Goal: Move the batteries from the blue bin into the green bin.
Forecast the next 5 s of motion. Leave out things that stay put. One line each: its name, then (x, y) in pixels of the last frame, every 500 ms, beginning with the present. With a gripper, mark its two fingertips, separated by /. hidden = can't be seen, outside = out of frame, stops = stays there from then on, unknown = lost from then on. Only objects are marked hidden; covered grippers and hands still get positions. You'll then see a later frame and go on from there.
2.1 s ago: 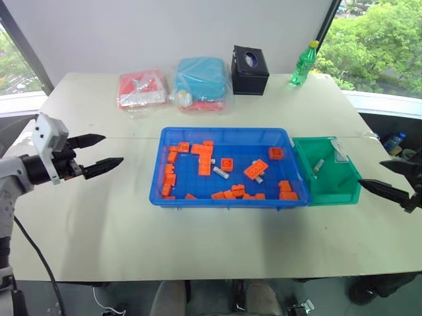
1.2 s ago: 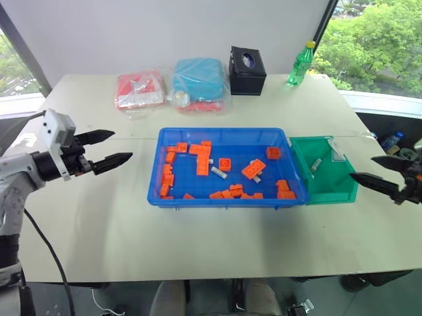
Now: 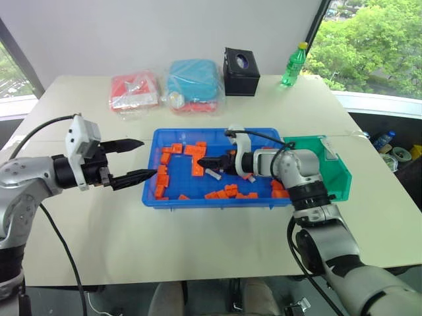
white battery: hidden hidden hidden (196, 161) hidden hidden hidden (194, 162) (194, 161) (190, 166) (185, 170)
long orange brick: (198, 165) (194, 165) (195, 165) (194, 165) (191, 165) (176, 168) (168, 178) stops
small square orange brick: hidden hidden (214, 159) (210, 159) (210, 157) (210, 157) (209, 157) (208, 157) hidden hidden (222, 157)
left gripper: (144, 144)/(158, 171) (142, 141)/(156, 169) (141, 141)/(155, 168) (142, 140)/(156, 168) (142, 138)/(156, 165) (142, 135)/(156, 162) (142, 133)/(157, 161) (143, 132)/(159, 160) (146, 134)/(162, 163) (157, 140)/(170, 170) (162, 144)/(173, 174)
right gripper: (198, 161)/(196, 163) (191, 158)/(189, 160) (180, 167)/(178, 169) (185, 166)/(184, 168) (180, 164)/(179, 166) (174, 167)/(173, 169) (161, 173)/(157, 179) (192, 148)/(181, 169) (195, 159)/(189, 175) (208, 145)/(204, 154) (215, 138)/(211, 142)

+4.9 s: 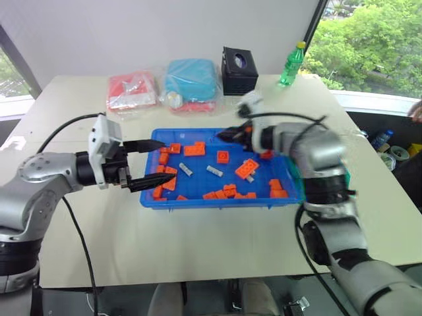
white battery: (186, 169) (179, 172) (179, 172) (181, 171) (241, 157) (300, 178) hidden (310, 184) stops
white battery: (215, 171) (212, 172) hidden hidden (216, 171) (216, 171) (215, 171) (213, 171) (232, 162) (313, 136) (312, 168)
white battery: hidden hidden (305, 163) (305, 163) hidden (305, 159) (300, 156) stops
long orange brick: (247, 169) (245, 169) hidden hidden (248, 169) (248, 168) (247, 168) (245, 169) hidden (239, 169) (238, 169)
left gripper: (166, 145)/(177, 175) (148, 140)/(160, 168) (145, 145)/(156, 174) (148, 140)/(159, 169) (166, 143)/(176, 171) (176, 139)/(185, 167) (177, 141)/(186, 169) (176, 140)/(185, 169) (178, 139)/(186, 167) (184, 137)/(191, 166) (185, 136)/(193, 165)
right gripper: (218, 134)/(216, 136) (202, 153)/(188, 163) (185, 165)/(175, 182) (185, 171)/(181, 176) (244, 151)/(240, 155) (302, 153)/(299, 156) (250, 156)/(238, 162) (224, 162)/(212, 175) (235, 163)/(230, 167) (314, 134)/(304, 137) (303, 141)/(281, 144)

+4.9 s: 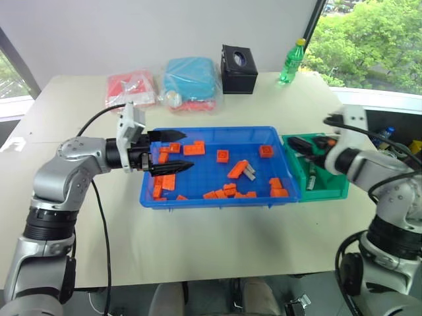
white battery: (249, 174) (247, 173) hidden hidden (252, 169) (253, 168) (253, 168) (269, 165) (304, 159) hidden hidden
white battery: (249, 167) (249, 167) (249, 166) hidden hidden (255, 161) stops
long orange brick: (238, 169) (238, 169) (239, 169) (234, 169) (229, 168) (228, 168) (229, 168) (217, 173) (197, 181) (190, 183) (191, 183)
left gripper: (187, 136)/(194, 164) (181, 139)/(189, 168) (175, 140)/(185, 170) (176, 138)/(186, 167) (176, 135)/(186, 164) (179, 132)/(189, 162) (182, 131)/(191, 161) (185, 129)/(194, 159) (189, 127)/(197, 157) stops
right gripper: (311, 138)/(287, 140) (270, 154)/(257, 157) (238, 161)/(234, 165) (237, 158)/(233, 161) (236, 154)/(233, 157) (256, 156)/(241, 174) (255, 157)/(242, 177) (271, 158)/(263, 171) (305, 157)/(299, 164) (317, 141)/(295, 148) (262, 155)/(249, 163)

